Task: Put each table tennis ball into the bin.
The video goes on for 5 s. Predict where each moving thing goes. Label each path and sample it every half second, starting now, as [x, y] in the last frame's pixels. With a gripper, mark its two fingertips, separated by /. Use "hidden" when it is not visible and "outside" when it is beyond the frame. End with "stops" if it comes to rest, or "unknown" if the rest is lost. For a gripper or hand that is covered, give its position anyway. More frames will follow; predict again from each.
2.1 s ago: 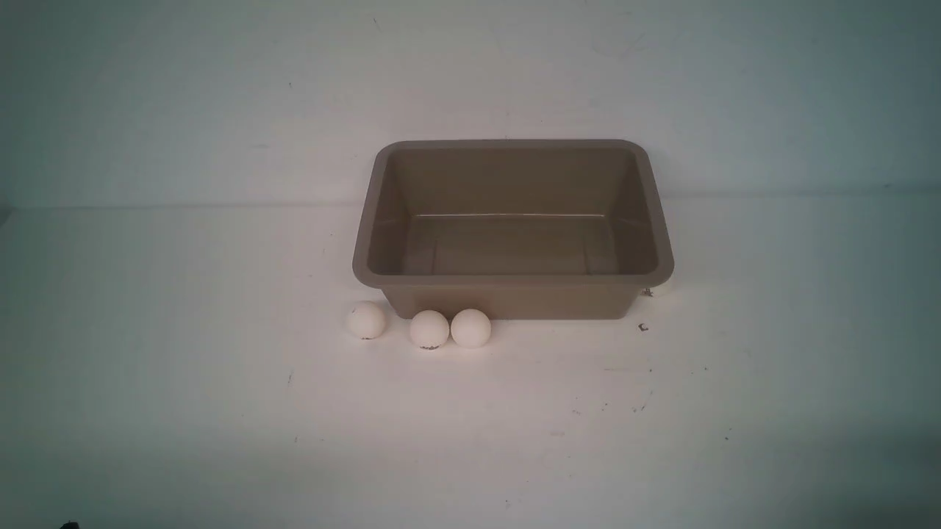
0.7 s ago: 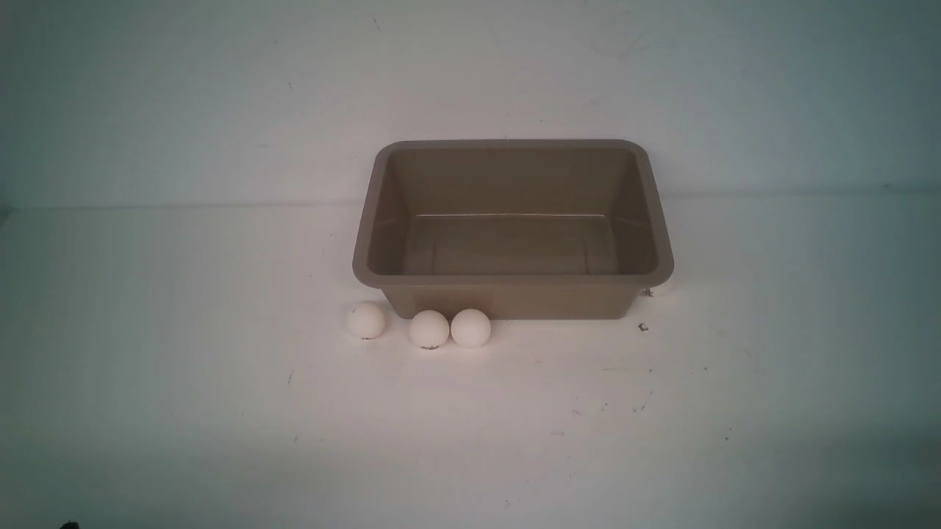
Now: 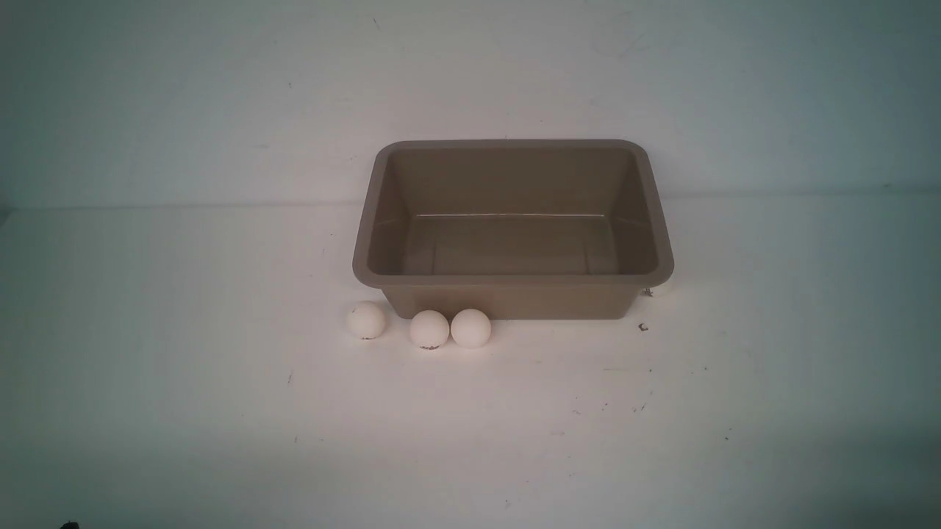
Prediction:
robot's left gripper: outside outside outside outside outside outside outside [15, 504]/[75, 480] [6, 477]/[73, 462] [60, 460]/[139, 478] [129, 313]/[199, 345]

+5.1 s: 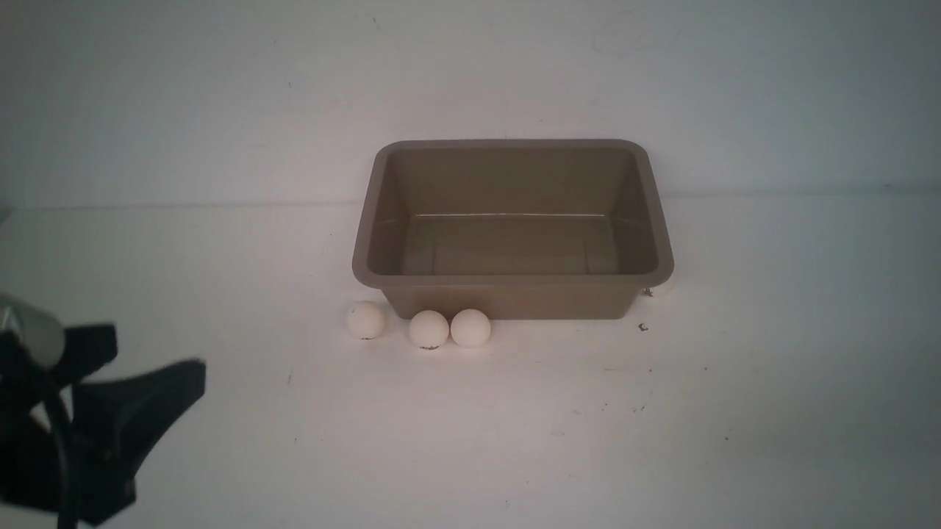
white table tennis ball: [366, 320] [366, 320] [366, 320] [366, 320] [366, 320] [366, 320] [366, 320] hidden hidden hidden [405, 185]
robot's left gripper: [138, 296]/[208, 332] [219, 279]/[278, 308] [260, 276]/[305, 310] [293, 291]/[336, 315] [328, 303]/[368, 325] [337, 296]/[377, 316] [346, 299]/[385, 318] [344, 305]/[369, 315] [294, 209]/[323, 222] [378, 142]/[404, 154] [442, 200]/[471, 221]

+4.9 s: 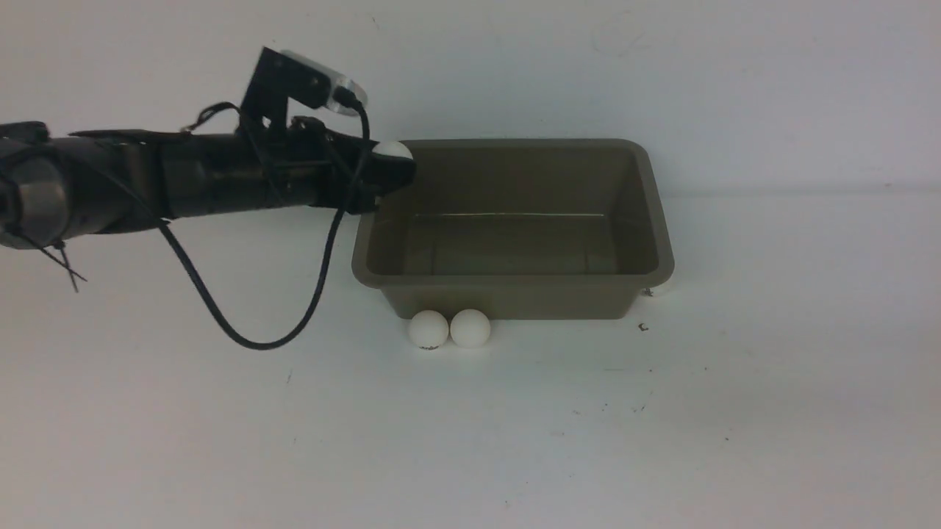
white table tennis ball: [391, 162] [463, 276] [476, 252] [493, 214] [504, 217] [505, 217] [503, 219] [498, 218] [492, 219] [488, 217] [482, 217]
robot's left gripper: [448, 197]/[472, 217] [402, 166]/[437, 188] [341, 185]/[381, 204] [347, 242]/[381, 256] [348, 264]/[368, 274] [311, 251]/[328, 264] [391, 241]/[412, 253] [340, 318]/[371, 328] [335, 361]/[383, 376] [394, 339]/[441, 361] [400, 333]/[448, 357]

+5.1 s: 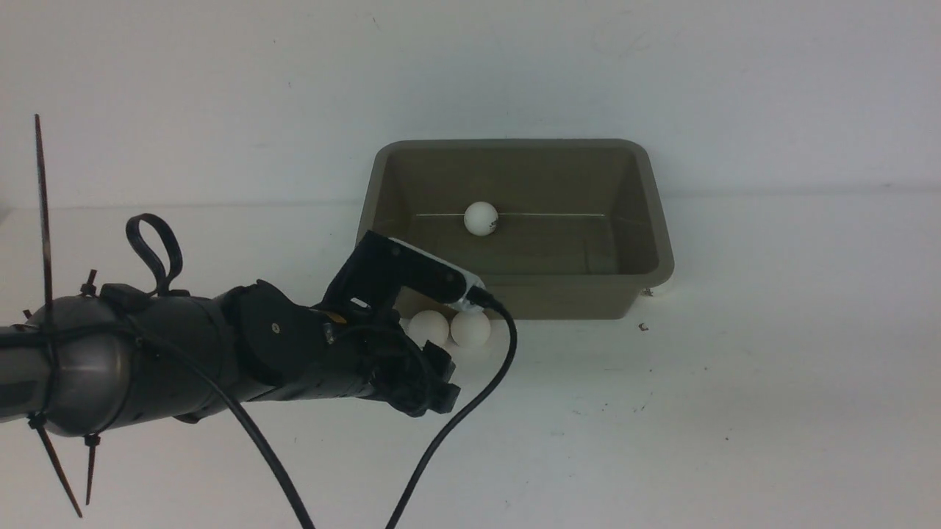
robot's left gripper: [405, 347]/[452, 372] [407, 393]/[446, 429] [340, 372]/[381, 404] [339, 344]/[380, 375] [356, 290]/[398, 319] [401, 286]/[447, 305] [425, 278]/[472, 304] [394, 281]/[445, 303] [404, 319]/[450, 341] [419, 326]/[461, 355] [413, 320]/[455, 347]

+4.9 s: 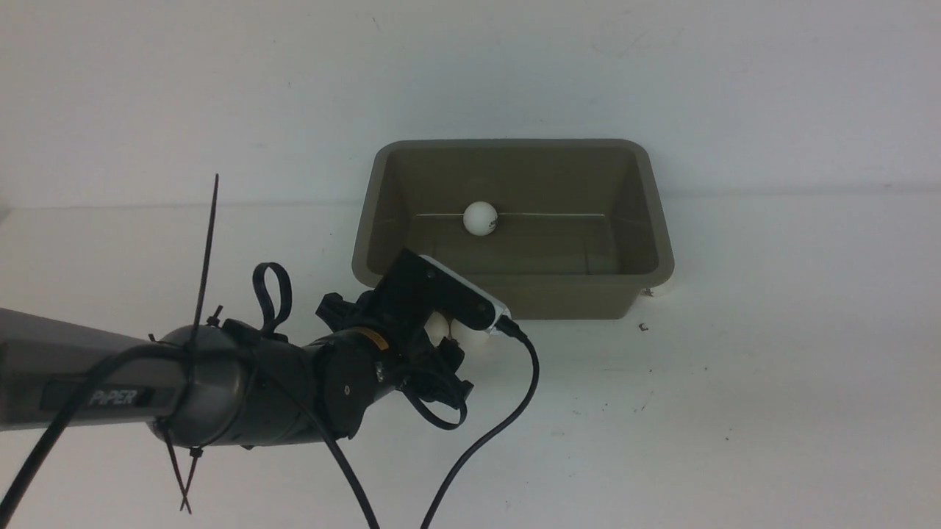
white table tennis ball: [429, 329] [429, 329] [429, 329] [429, 329] [434, 332] [436, 330] [443, 317] [455, 311] [455, 271] [440, 227] [446, 227]
robot's left gripper: [415, 326]/[457, 354] [409, 311]/[451, 337] [405, 310]/[447, 336] [409, 314]/[449, 339] [422, 331]/[451, 353] [412, 333]/[442, 354] [428, 303]/[461, 325] [445, 307]/[479, 330] [438, 242]/[473, 268] [417, 191]/[451, 214] [436, 216]/[468, 239]

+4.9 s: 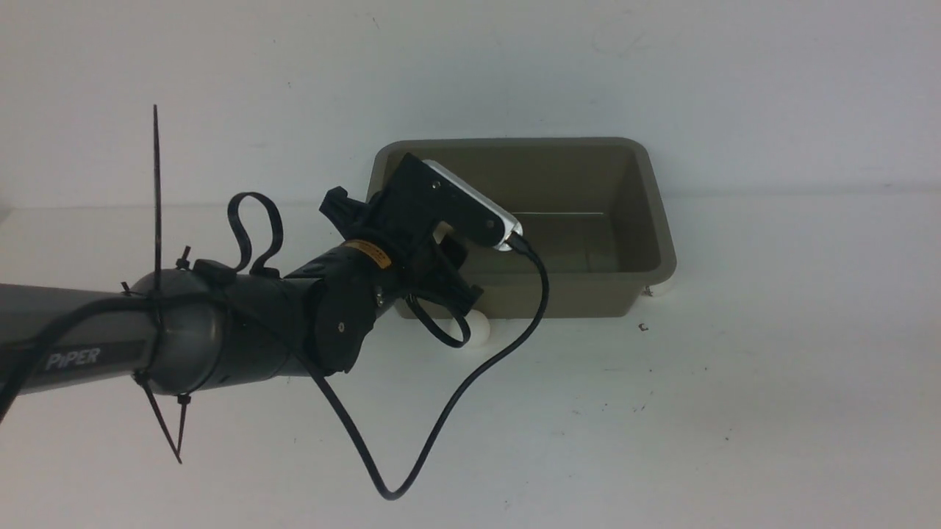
white table tennis ball: [445, 226] [447, 230] [449, 234] [444, 235] [429, 216] [428, 212] hidden [439, 212] [447, 212] [453, 212] [454, 212]
robot's left gripper: [435, 216]/[467, 239] [441, 221]/[472, 246] [439, 217]/[472, 246] [433, 205]/[472, 236] [429, 232]/[474, 260] [448, 324]/[493, 341] [464, 367]/[506, 386] [461, 323]/[501, 348] [453, 323]/[492, 348] [450, 313]/[490, 336] [462, 328]/[501, 350]

